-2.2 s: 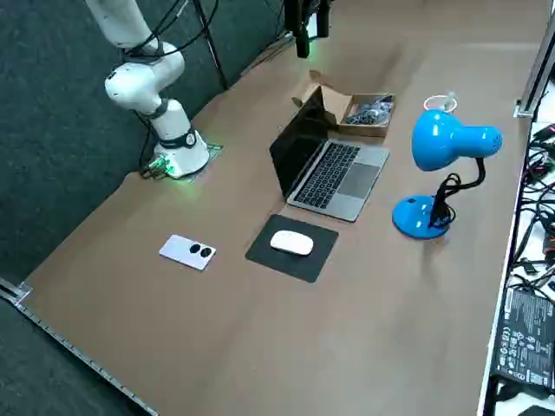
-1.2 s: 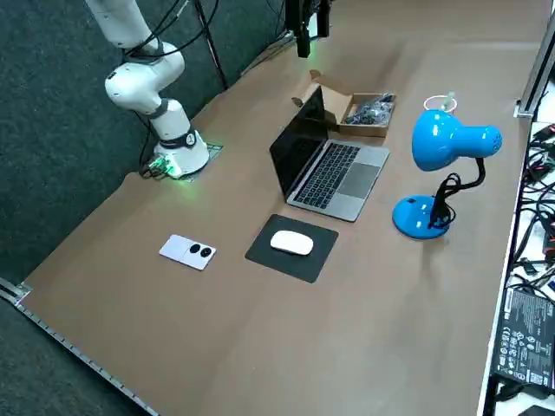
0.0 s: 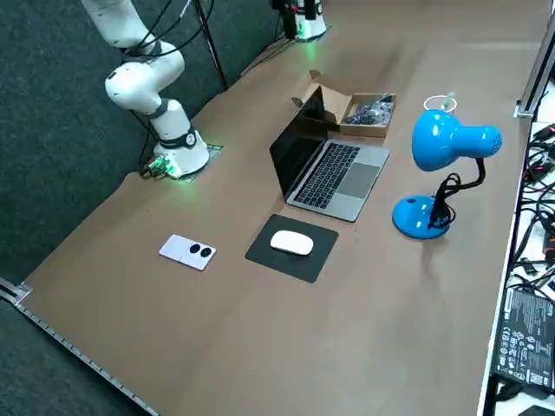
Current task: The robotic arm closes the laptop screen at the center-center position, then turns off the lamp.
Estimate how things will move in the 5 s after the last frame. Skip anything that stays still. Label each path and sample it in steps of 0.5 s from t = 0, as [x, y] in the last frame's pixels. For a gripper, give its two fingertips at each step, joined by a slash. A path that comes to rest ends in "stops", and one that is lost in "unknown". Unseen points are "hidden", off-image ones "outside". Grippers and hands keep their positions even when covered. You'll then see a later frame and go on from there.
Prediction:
silver laptop: [326, 161] [326, 161] [326, 161] [326, 161] [326, 161] [326, 161] [326, 161] [328, 163] [333, 167] [338, 170] [339, 174]
black robot gripper: [290, 37]/[310, 19] [262, 46]/[281, 29] [246, 59]/[262, 45] [252, 82]/[263, 71] [260, 100]/[267, 93] [269, 110]/[275, 104] [278, 120]/[283, 115] [294, 128]/[298, 124] [315, 136]/[319, 131] [337, 143]/[341, 139] [347, 152]/[350, 148]

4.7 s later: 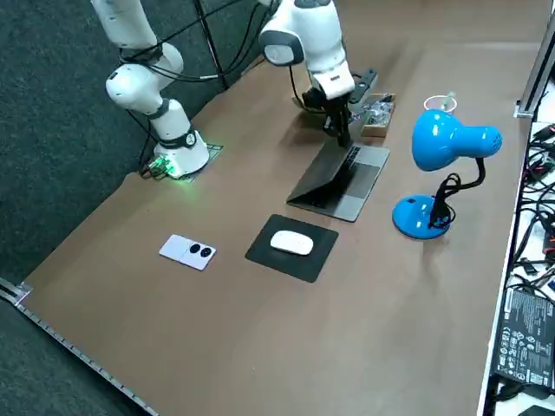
black robot gripper: [344, 146]/[348, 141] [348, 155]/[352, 151] [352, 165]/[356, 161] [356, 165]/[359, 161] [360, 145]/[363, 141] [363, 126]/[367, 121] [376, 122]/[380, 118] [385, 136]/[388, 132] [391, 150]/[395, 146] [396, 164]/[401, 160] [405, 177]/[410, 174]

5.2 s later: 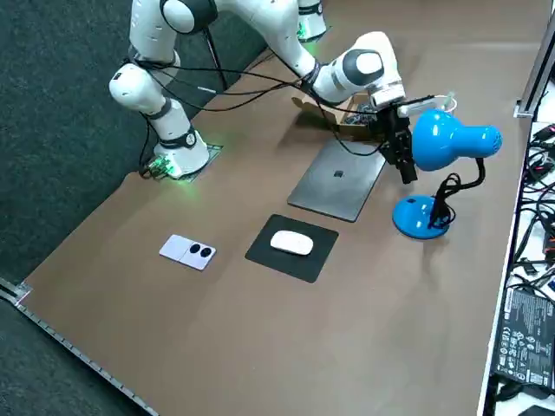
black robot gripper: [408, 182]/[413, 179] [410, 188]/[414, 184] [411, 195]/[415, 190] [411, 197]/[416, 193] [412, 198]/[416, 194] [412, 198]/[417, 194] [413, 198]/[418, 193] [414, 198]/[419, 193] stops

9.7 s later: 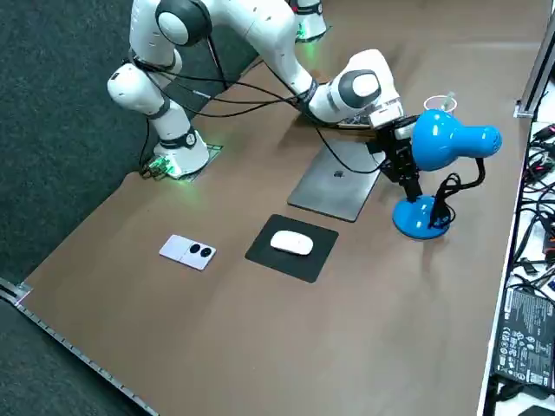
black robot gripper: [413, 200]/[417, 196] [413, 201]/[418, 196] [413, 201]/[418, 197] [415, 202]/[420, 198] [417, 203]/[421, 198] [418, 203]/[422, 199] [418, 204]/[422, 199] [419, 204]/[424, 200] [420, 204]/[425, 200] [422, 204]/[427, 200] [425, 204]/[431, 199]

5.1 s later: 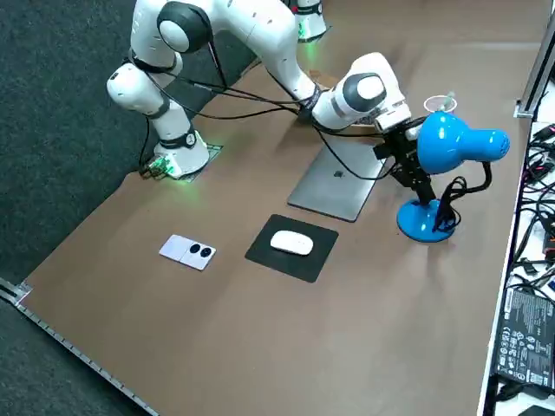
black robot gripper: [426, 204]/[431, 199] [422, 189]/[429, 184] [418, 174]/[427, 168] [411, 157]/[422, 150] [387, 127]/[399, 117] [363, 97]/[376, 84] [338, 75]/[353, 60] [312, 54]/[330, 38] [306, 55]/[324, 38] [303, 61]/[322, 43] [301, 67]/[320, 48]

